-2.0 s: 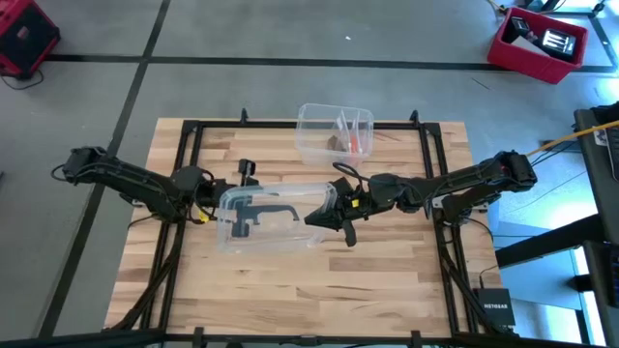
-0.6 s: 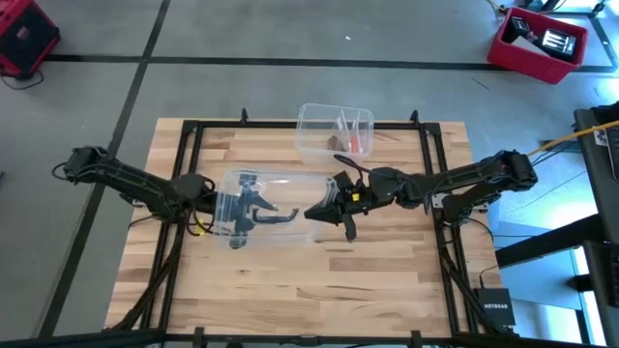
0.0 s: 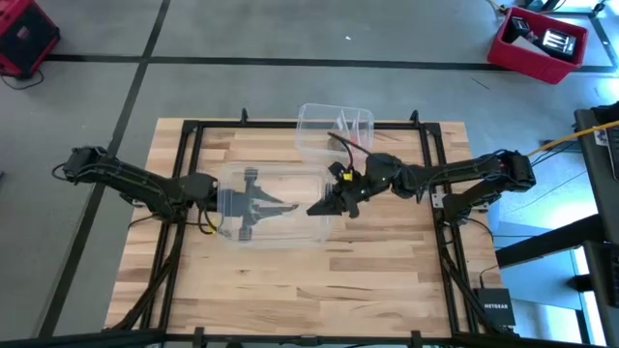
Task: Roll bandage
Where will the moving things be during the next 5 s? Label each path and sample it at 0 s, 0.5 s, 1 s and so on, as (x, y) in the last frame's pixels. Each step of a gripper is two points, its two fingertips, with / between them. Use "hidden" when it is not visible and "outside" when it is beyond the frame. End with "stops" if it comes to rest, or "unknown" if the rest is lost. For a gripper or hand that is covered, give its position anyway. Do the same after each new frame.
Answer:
clear plastic lid with black handle: (272, 204) (275, 185) (275, 183) (275, 182) (274, 184) (273, 186) (274, 187) (282, 178) (288, 150) (283, 108) (291, 99)
robot's left gripper: (283, 205)/(282, 214) (264, 197)/(263, 206) (271, 186)/(270, 195) (276, 183)/(275, 203) (271, 180)/(271, 199) (272, 182)/(271, 201) (275, 188)/(275, 196) (288, 176)/(288, 178) (289, 145)/(290, 148) (285, 110)/(286, 112) (282, 107)/(282, 108)
robot's right gripper: (307, 210)/(307, 210) (308, 192)/(308, 192) (307, 190)/(307, 190) (307, 191)/(307, 190) (308, 192)/(308, 192) (306, 194)/(305, 194) (305, 193)/(305, 193) (320, 188)/(317, 185) (347, 167)/(346, 163) (373, 136)/(376, 131) (387, 143)/(390, 139)

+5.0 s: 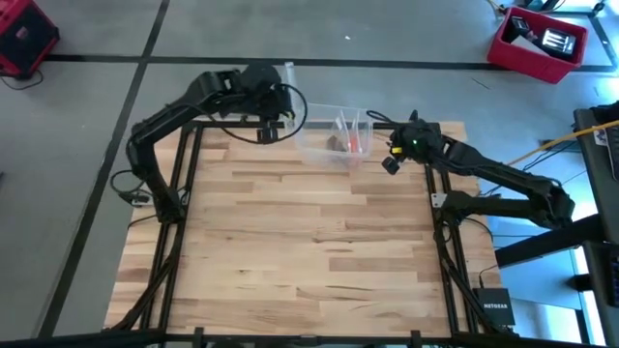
clear plastic lid with black handle: (291, 99) (292, 102) (299, 110) (308, 120) (316, 130) (319, 128) (319, 126) (320, 130) (320, 134) (320, 138) (321, 139)
clear plastic box with supplies: (334, 136) (334, 136) (330, 137) (326, 138) (322, 139) stops
robot's left gripper: (282, 107)/(282, 108) (279, 105)/(280, 107) (288, 115)/(288, 117) (304, 116)/(303, 118) (317, 125)/(317, 127) (311, 111)/(311, 112) (311, 120)/(311, 122) (319, 129)/(319, 132) (322, 135)/(322, 138) (323, 132)/(320, 142) (323, 128)/(320, 141)
robot's right gripper: (387, 143)/(390, 139) (381, 146)/(384, 142) (363, 146)/(366, 142) (354, 150)/(356, 146) stops

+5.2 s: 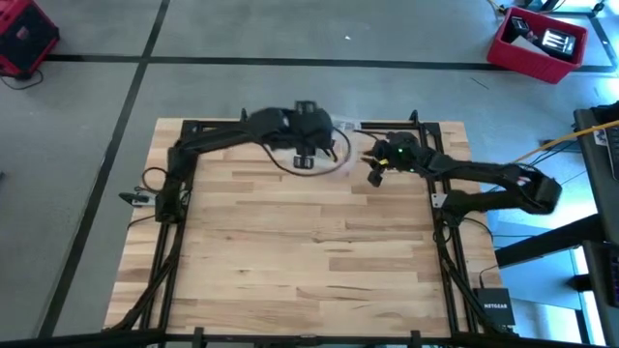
robot's left gripper: (315, 125)/(314, 138) (294, 100)/(296, 115) (282, 108)/(285, 121) (268, 159)/(269, 164) (257, 187)/(257, 187) (248, 189)/(248, 189) (244, 190)/(244, 190) stops
robot's right gripper: (361, 157)/(363, 153) (345, 189)/(346, 183) (344, 168)/(346, 162) (351, 181)/(351, 177) (364, 189)/(364, 188) (377, 187)/(377, 187) stops

